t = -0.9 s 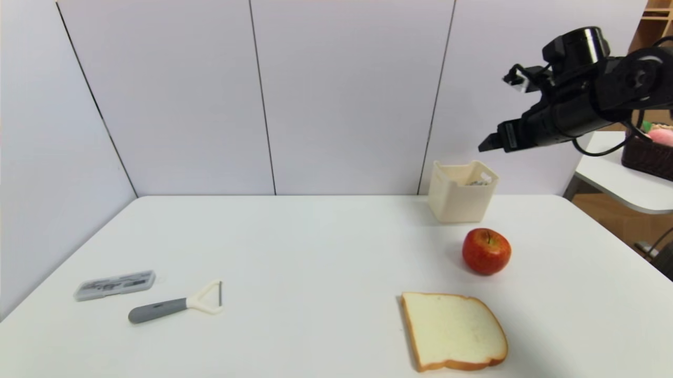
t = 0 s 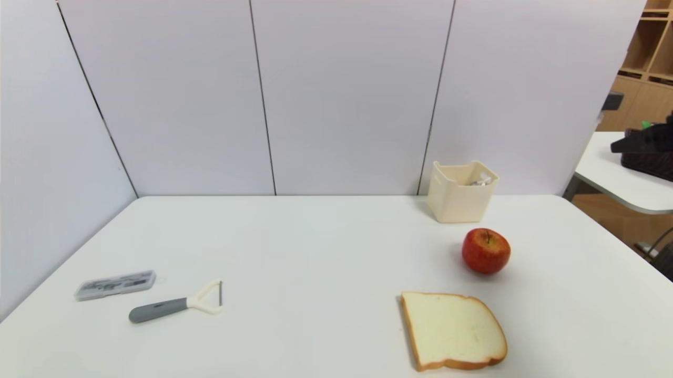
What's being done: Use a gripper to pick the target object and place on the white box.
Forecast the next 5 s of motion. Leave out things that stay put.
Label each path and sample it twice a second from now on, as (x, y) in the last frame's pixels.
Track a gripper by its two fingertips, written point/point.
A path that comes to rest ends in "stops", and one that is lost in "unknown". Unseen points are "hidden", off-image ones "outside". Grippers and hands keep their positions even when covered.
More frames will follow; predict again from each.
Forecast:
robot's right gripper: (612, 139)/outside outside outside outside outside outside outside outside outside outside outside

